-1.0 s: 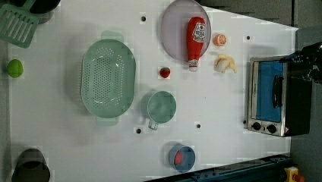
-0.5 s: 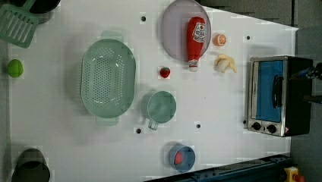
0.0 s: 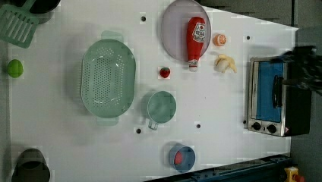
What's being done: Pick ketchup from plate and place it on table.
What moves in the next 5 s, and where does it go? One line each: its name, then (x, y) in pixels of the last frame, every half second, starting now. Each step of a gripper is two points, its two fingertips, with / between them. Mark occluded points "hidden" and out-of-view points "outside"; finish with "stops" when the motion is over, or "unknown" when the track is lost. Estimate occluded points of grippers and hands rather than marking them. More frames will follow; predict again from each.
red ketchup bottle: (196, 42) (196, 42) (196, 42) (196, 42) (196, 36) (197, 34) (214, 35) (257, 39) (251, 62) (240, 84) (225, 92)
black robot gripper: (270, 61)/(283, 82) (226, 62)/(242, 74) (208, 58)/(224, 65) (194, 50)/(209, 54) (187, 43)/(203, 47) (187, 41)/(203, 45) (204, 42)/(218, 45) (244, 44)/(257, 47) (238, 66)/(251, 70) (230, 84)/(244, 90) (226, 84)/(240, 93)

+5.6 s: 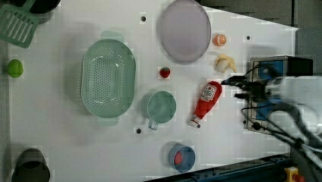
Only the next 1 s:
black robot gripper: (221, 83)/(234, 96) (273, 67)/(285, 85) (302, 66)/(314, 87)

